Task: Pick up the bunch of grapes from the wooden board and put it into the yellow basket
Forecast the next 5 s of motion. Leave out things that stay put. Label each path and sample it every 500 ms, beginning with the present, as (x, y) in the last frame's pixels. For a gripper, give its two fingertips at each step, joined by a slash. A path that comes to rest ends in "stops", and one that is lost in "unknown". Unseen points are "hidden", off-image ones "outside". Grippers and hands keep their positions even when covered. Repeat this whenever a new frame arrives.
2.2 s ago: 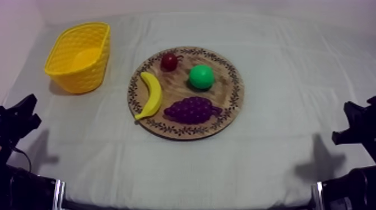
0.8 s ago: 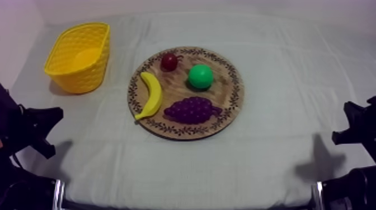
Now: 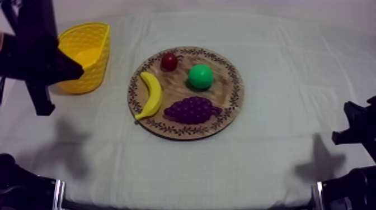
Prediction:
purple grape bunch: (192, 110) (192, 110) (192, 110) (192, 110) (192, 110) (192, 110) (192, 110) (191, 109) (190, 106) (182, 77) (171, 42)
robot's left gripper: (77, 75)/(77, 75) (126, 78)/(126, 78) (173, 96)/(173, 96) (177, 85)/(184, 113) (178, 81)/(190, 120) (184, 85)/(197, 118) (187, 87)/(198, 117) (182, 95)/(193, 122) (183, 96)/(193, 120) (184, 66)/(199, 92) (169, 29)/(189, 53)

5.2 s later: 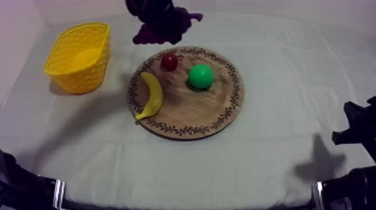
purple grape bunch: (166, 28) (116, 21) (66, 14) (65, 30) (79, 56) (84, 68) stops
robot's left gripper: (154, 24)/(174, 44) (104, 8)/(125, 18) (51, 17)/(72, 18) (58, 36)/(78, 37) (64, 54)/(85, 56) (59, 52)/(87, 53) (56, 42)/(70, 42) (40, 61)/(45, 61) (38, 96)/(38, 96) (41, 111)/(41, 111) (39, 106)/(39, 106)

